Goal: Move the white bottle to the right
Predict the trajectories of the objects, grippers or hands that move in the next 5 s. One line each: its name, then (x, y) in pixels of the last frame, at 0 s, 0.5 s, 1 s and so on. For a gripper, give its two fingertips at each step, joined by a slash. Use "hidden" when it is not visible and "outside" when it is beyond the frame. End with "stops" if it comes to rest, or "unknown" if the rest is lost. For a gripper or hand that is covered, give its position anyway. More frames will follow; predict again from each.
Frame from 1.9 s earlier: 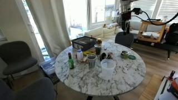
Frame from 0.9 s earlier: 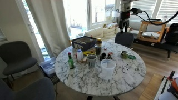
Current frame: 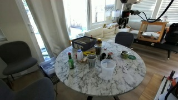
gripper: (124, 28)/(120, 29) (124, 28)/(120, 28) (125, 28)/(121, 28) (128, 27)/(124, 28) (123, 26)/(120, 28) (123, 26)/(120, 28) (117, 28)/(115, 30) (111, 31)/(110, 33) (110, 31)/(109, 33) (110, 31)/(109, 33) (108, 33)/(106, 35)

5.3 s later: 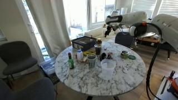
gripper: (108, 35)/(106, 37) (107, 36)/(105, 38) (106, 36)/(104, 38) (104, 36)/(103, 39) (104, 36)/(102, 38) (103, 38)/(102, 40) (102, 39)/(100, 41) (102, 39)/(99, 41) (102, 40)/(99, 41) (101, 41)/(100, 41) (103, 36)/(101, 37)

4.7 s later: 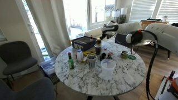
small white bottle: hidden (102, 37) (106, 35) (110, 34) (114, 36) (119, 37) (120, 36) (120, 35) stops
gripper: (102, 40)/(100, 41) (103, 34)/(102, 36) (108, 30)/(106, 31) (112, 30)/(111, 32) (115, 33)/(116, 34) (119, 34)/(121, 35) (119, 35)/(121, 36) (123, 33)/(127, 33) (119, 32)/(122, 32) (116, 32)/(120, 32) (121, 32)/(125, 33)

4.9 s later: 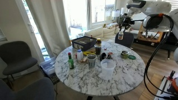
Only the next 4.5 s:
small white bottle: (121, 35) (126, 37) (127, 39) (128, 40) (128, 42) (128, 43) (128, 44) stops
gripper: (120, 32)/(123, 33) (125, 33)/(128, 34) (125, 34)/(128, 35) (128, 37)/(131, 38) (129, 39)/(131, 40) (128, 41)/(131, 42) (128, 42)/(130, 43) (128, 42)/(130, 43) (128, 42)/(130, 43) (127, 37)/(131, 39)

